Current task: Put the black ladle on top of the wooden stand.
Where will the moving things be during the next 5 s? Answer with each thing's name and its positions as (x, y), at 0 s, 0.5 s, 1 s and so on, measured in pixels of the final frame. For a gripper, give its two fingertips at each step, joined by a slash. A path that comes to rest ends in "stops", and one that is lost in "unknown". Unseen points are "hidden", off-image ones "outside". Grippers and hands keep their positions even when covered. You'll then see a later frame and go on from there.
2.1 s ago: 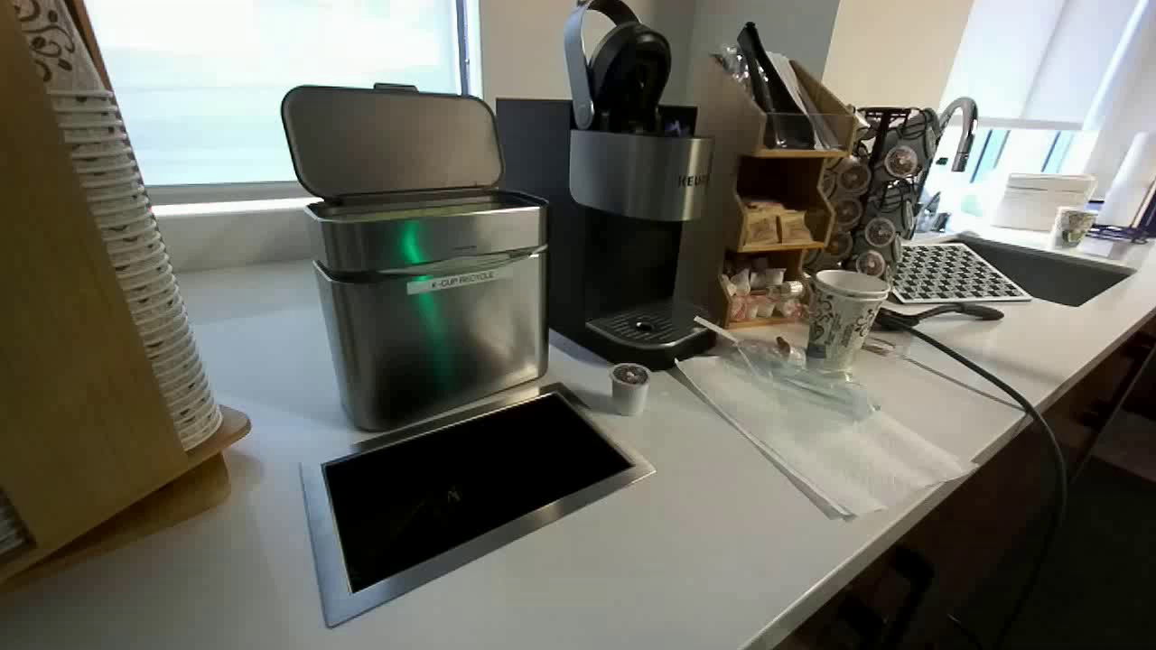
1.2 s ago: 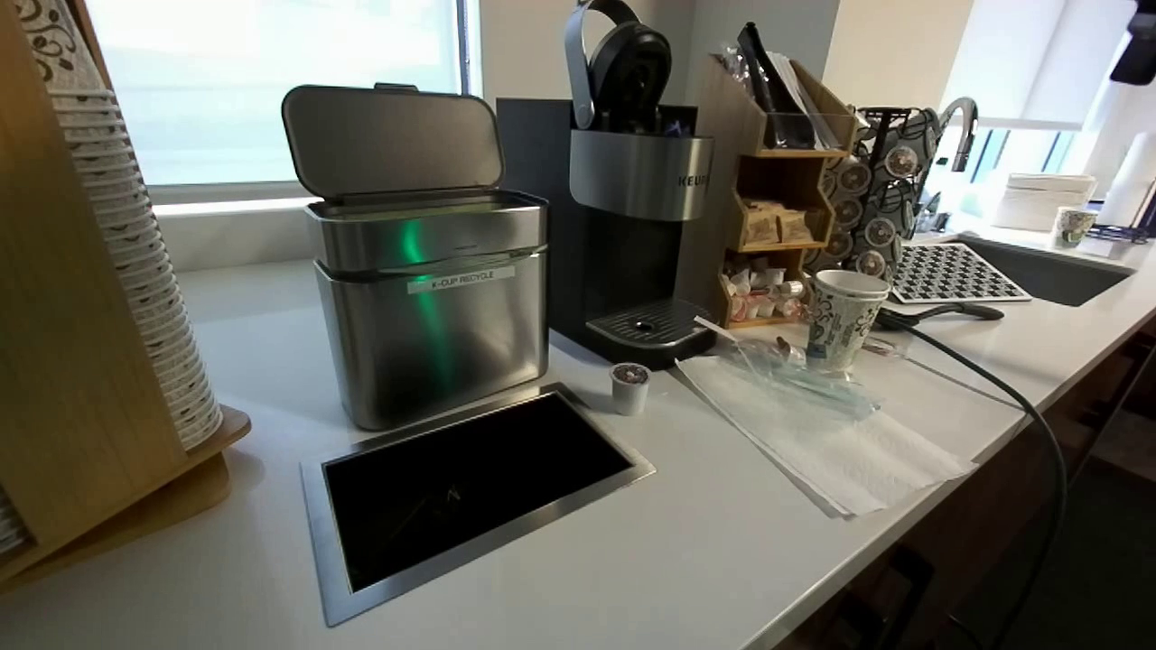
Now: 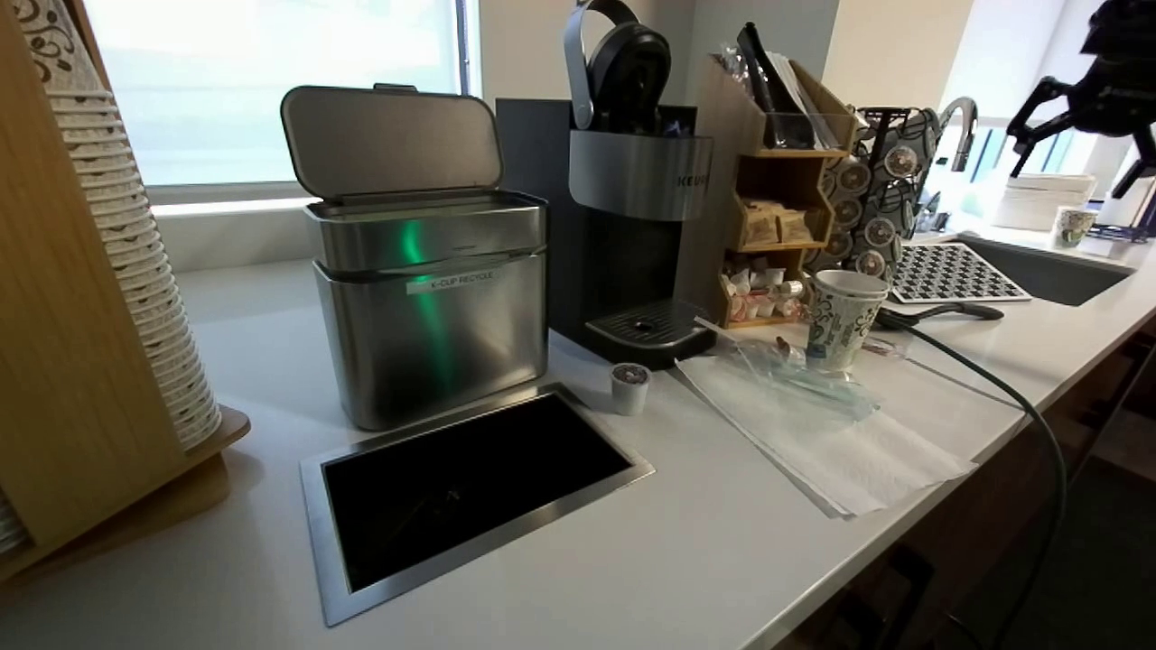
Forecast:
black ladle: (934, 316) (934, 316) (934, 316) (934, 316) (934, 316) (935, 314) (956, 280) (980, 241) (1031, 119) (960, 18) (888, 9)
gripper: (1113, 195)/(1019, 177) (1041, 267)/(975, 240) (1049, 273)/(994, 247) (1023, 291)/(967, 267) (991, 313)/(939, 292) (961, 318)/(928, 306) (968, 325)/(957, 322) (993, 254)/(981, 250) (1032, 129)/(1018, 124) outside outside

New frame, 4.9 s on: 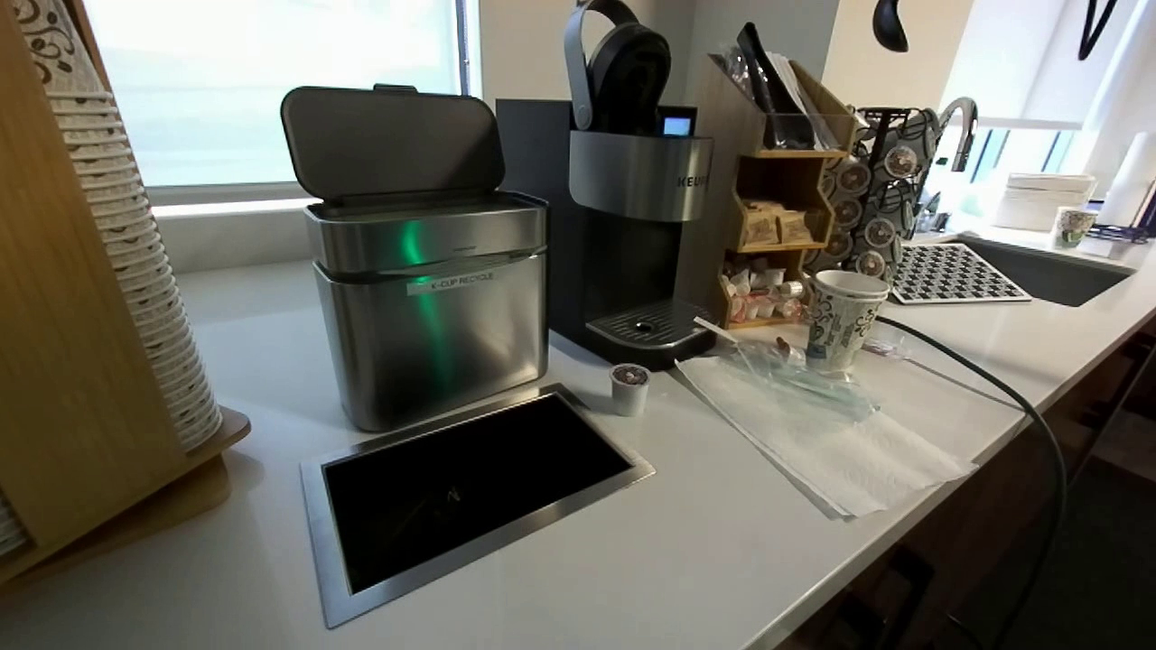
black ladle: (894, 9) (840, 14) (779, 31) (795, 27) (861, 5) (850, 8) (824, 20) (806, 39) (789, 55) (787, 65) (785, 74)
gripper: outside outside outside outside outside outside outside (805, 17)/(794, 16) (781, 19)/(770, 19) (773, 31)/(763, 30) (763, 29)/(753, 29)

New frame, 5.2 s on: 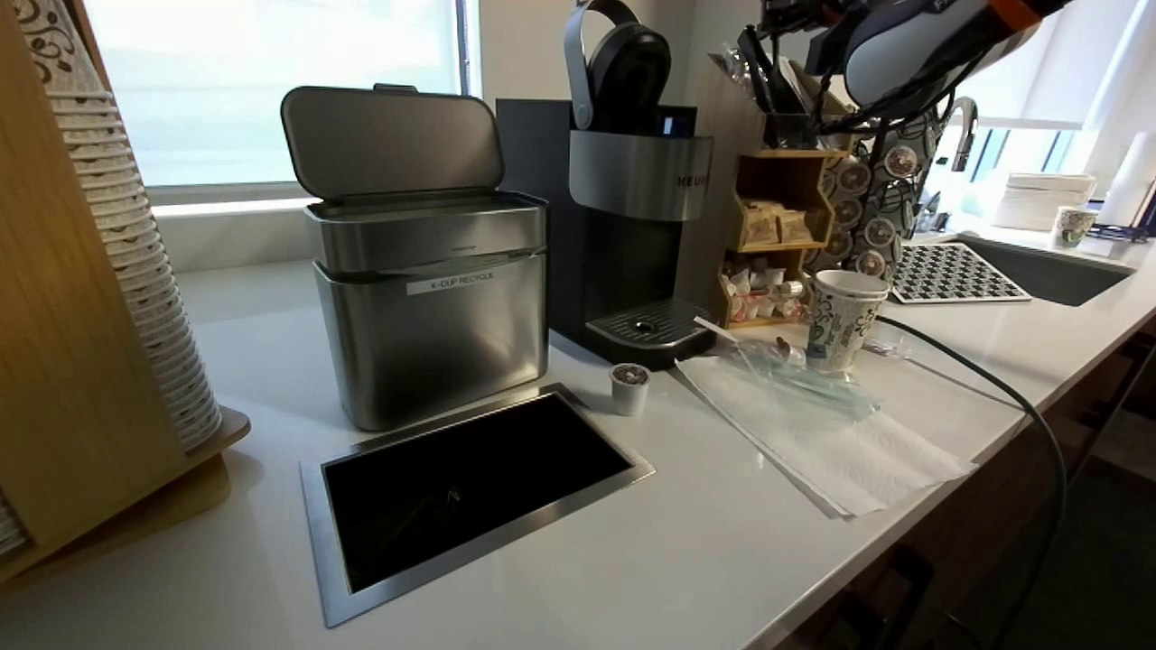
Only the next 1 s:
gripper: (771, 33)/(761, 33) (782, 24)/(762, 25) (804, 5)/(755, 6)

